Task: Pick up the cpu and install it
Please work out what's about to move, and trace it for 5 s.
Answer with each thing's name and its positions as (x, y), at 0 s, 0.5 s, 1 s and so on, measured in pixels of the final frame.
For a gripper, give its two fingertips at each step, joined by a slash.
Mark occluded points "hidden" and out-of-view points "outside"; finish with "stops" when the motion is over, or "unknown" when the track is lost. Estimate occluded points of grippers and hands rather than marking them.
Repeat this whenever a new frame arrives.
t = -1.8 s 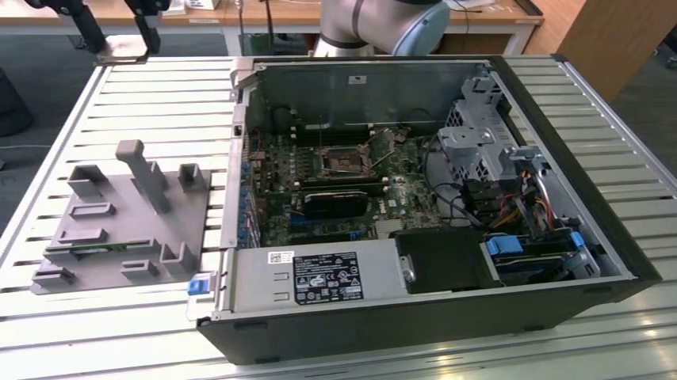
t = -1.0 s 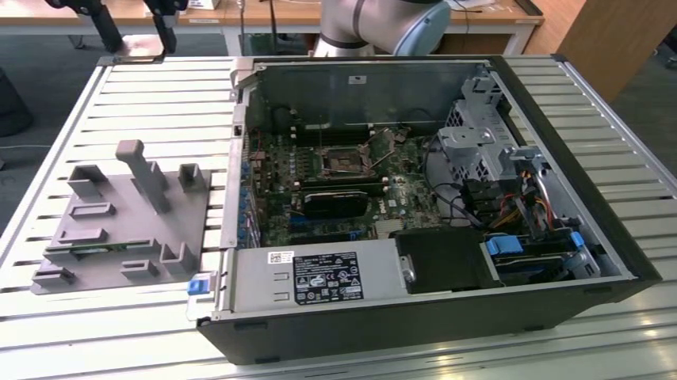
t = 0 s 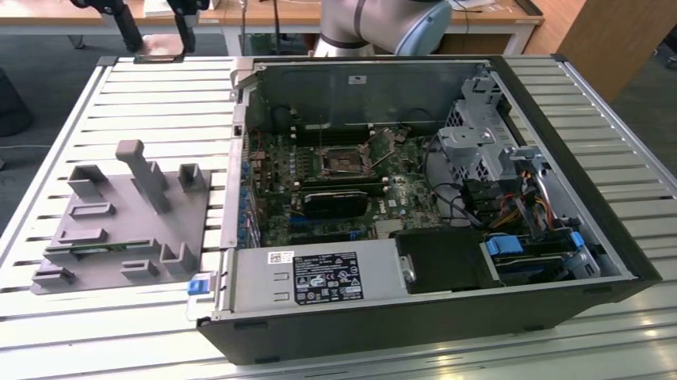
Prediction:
CPU chip: (159, 47) (169, 47) (179, 47) (190, 47) (201, 47) (209, 46) (218, 46) (227, 46) (238, 46) (253, 46) (268, 46)
gripper: (193, 66)/(148, 66) (203, 66)/(157, 66) (211, 65)/(166, 66) (220, 65)/(175, 65) (231, 64)/(187, 65) (240, 64)/(195, 65) (247, 64)/(204, 64) (255, 64)/(212, 64) (267, 63)/(224, 64) (282, 63)/(239, 63) (295, 62)/(252, 63)

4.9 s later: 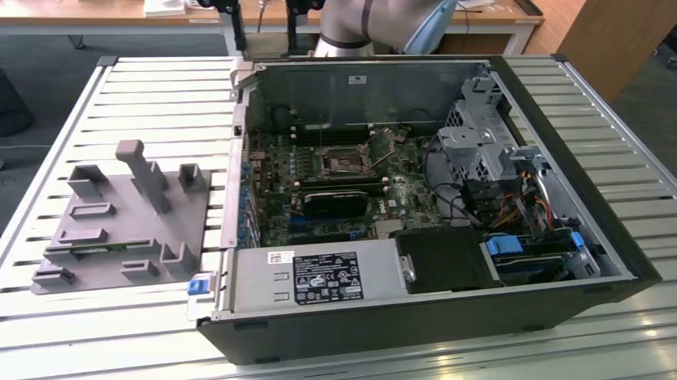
CPU chip: (266, 46) (278, 46) (290, 46) (302, 45) (313, 45) (322, 45) (332, 45) (344, 44) (348, 41) (352, 40) (357, 41)
gripper: (292, 62)/(250, 63) (304, 62)/(262, 62) (315, 61)/(273, 61) (325, 61)/(284, 61) (336, 61)/(295, 61) (344, 60)/(303, 60) (352, 60)/(312, 60) (363, 58)/(323, 58) (366, 54)/(327, 54) (369, 51)/(332, 51) (376, 50)/(340, 50)

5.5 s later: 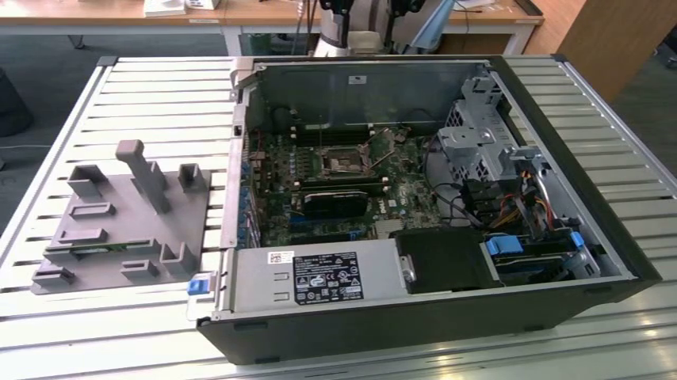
CPU chip: (364, 43) (364, 47) (364, 53) (363, 55) stops
gripper: (380, 55)/(345, 55) (380, 60)/(345, 60) (379, 64)/(345, 65) (379, 68)/(345, 67) (379, 70)/(345, 68) (380, 71)/(345, 68) stops

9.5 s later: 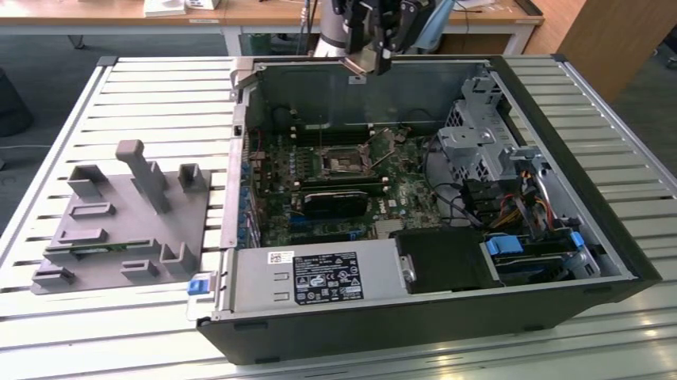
gripper: (379, 83)/(356, 66) (378, 84)/(356, 66) (378, 84)/(357, 66) (377, 85)/(358, 67) (377, 87)/(360, 67) (376, 88)/(361, 68) (374, 90)/(363, 70) (373, 92)/(364, 71) (371, 94)/(364, 73) stops

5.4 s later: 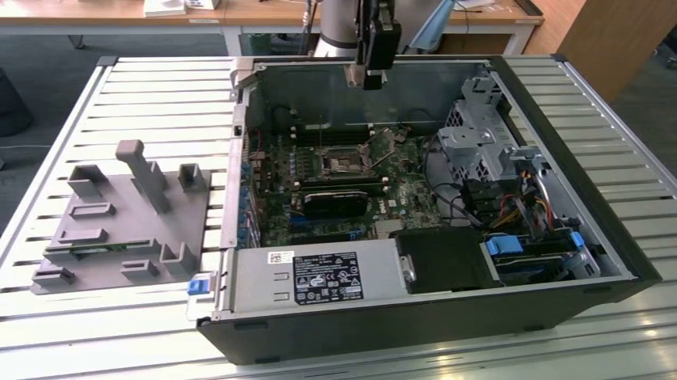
CPU chip: (364, 76) (363, 81) (363, 86) (362, 90) (362, 95) (361, 98) (360, 100) (360, 103) (359, 106) (358, 110) (358, 114)
gripper: (370, 99)/(365, 78) (370, 103)/(365, 82) (369, 109)/(364, 88) (368, 114)/(363, 93) (368, 118)/(363, 96) (368, 120)/(363, 99) (367, 122)/(362, 101) (367, 125)/(362, 104) (366, 127)/(361, 106) (364, 130)/(361, 109) (362, 134)/(360, 113)

